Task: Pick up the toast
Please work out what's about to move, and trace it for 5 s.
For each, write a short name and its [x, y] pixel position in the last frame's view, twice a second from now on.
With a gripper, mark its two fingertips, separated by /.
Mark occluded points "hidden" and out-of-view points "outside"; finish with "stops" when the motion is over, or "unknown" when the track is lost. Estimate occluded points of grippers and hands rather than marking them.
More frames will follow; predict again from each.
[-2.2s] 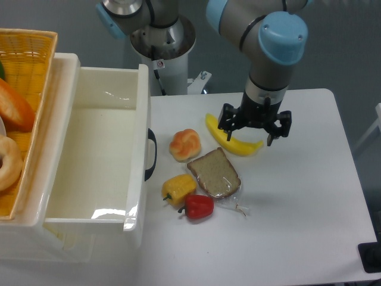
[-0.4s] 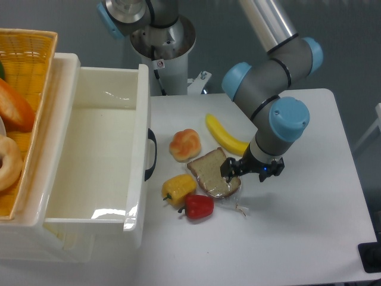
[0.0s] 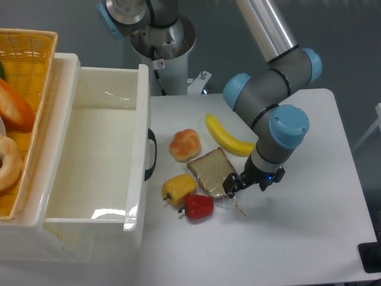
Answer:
toast slice in clear bag: [215, 175] [215, 175] [215, 175] [215, 175] [215, 175] [215, 175] [214, 174] [215, 172] [216, 171] [223, 166] [228, 158]
gripper: [261, 190]/[232, 197] [257, 193]/[229, 201] [250, 201]/[222, 208] [255, 198]/[227, 207] [256, 196]/[229, 207] [255, 198]/[228, 209] [245, 203]/[227, 210] [238, 205]/[228, 208] [233, 205]/[233, 205] [242, 197]/[242, 197] [242, 182]/[242, 182]

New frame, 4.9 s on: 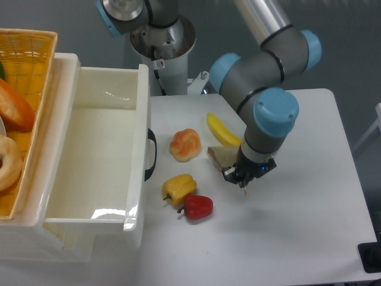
toast slice in clear bag: [230, 160] [218, 143] [207, 126] [193, 108] [171, 90] [149, 83] [131, 79] [123, 83] [108, 81] [107, 93] [109, 107]
gripper: [243, 184]/[243, 184] [238, 172]/[238, 172] [222, 148]/[222, 148] [209, 122]/[209, 122] [184, 88]/[184, 88] [153, 74]/[153, 74] [132, 87]/[132, 87] [116, 93]/[116, 93] [101, 85]/[101, 85] [101, 96]/[101, 96] [110, 117]/[106, 116]

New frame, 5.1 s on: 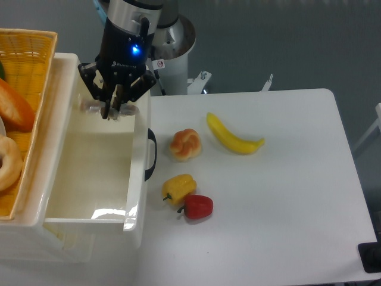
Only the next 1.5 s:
toast slice in clear bag: [109, 108] [116, 148] [112, 154] [109, 160]
gripper: [113, 117]/[104, 117] [121, 116]/[97, 115] [161, 116]/[114, 112] [212, 121]/[168, 122]

